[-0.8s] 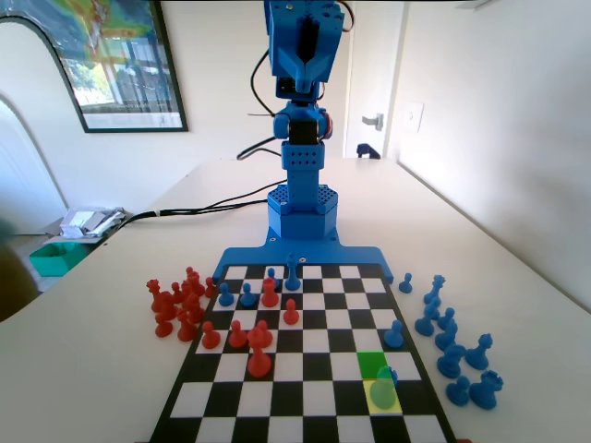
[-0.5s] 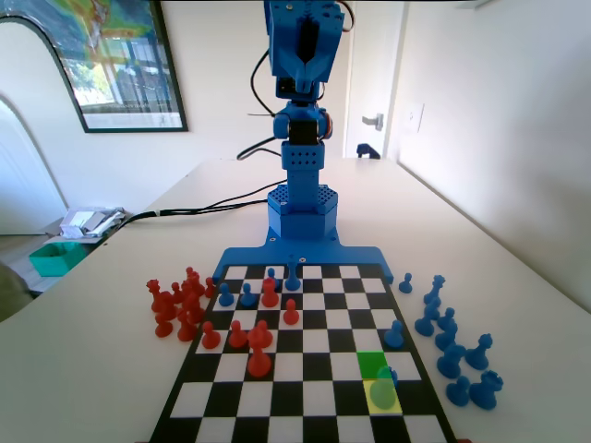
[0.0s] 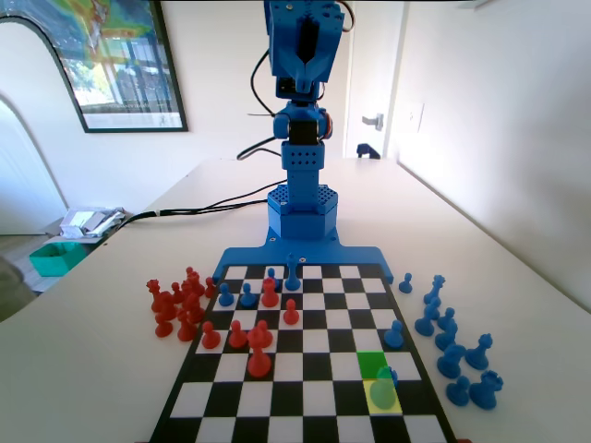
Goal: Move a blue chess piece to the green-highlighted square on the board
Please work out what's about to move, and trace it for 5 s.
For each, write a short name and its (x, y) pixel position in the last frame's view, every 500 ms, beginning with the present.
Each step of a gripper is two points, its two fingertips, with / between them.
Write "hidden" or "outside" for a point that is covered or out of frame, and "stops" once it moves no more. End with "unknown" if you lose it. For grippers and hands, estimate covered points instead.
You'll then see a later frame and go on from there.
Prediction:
gripper: (295, 111)/(295, 111) (295, 111)/(295, 111) (295, 112)/(299, 112) (297, 115)/(297, 115) (307, 101)/(307, 101) (321, 223)/(321, 223) (357, 330)/(361, 332) (357, 376)/(387, 393) (364, 392)/(394, 409) (372, 402)/(400, 418) (376, 409)/(391, 417)

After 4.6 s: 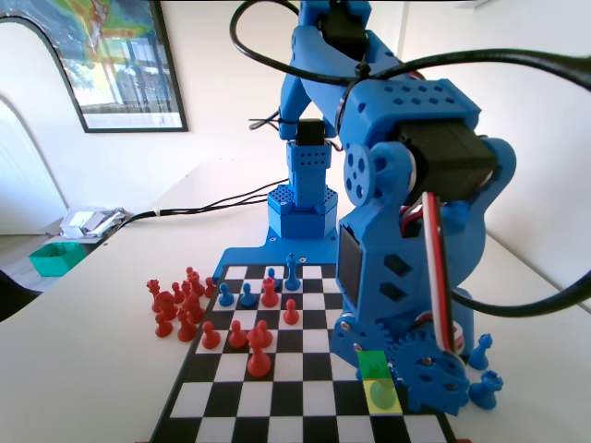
blue chess rook: (384, 389) (384, 378) (384, 368) (384, 358) (376, 358) stops
gripper: (371, 407)/(400, 423) (375, 409)/(387, 415) (376, 410)/(383, 414) (375, 381)/(382, 384) (365, 370)/(371, 372) (365, 371)/(383, 378) (380, 366)/(388, 369) (387, 252)/(387, 252) (315, 118)/(315, 118) (300, 139)/(300, 139) (293, 112)/(293, 112)

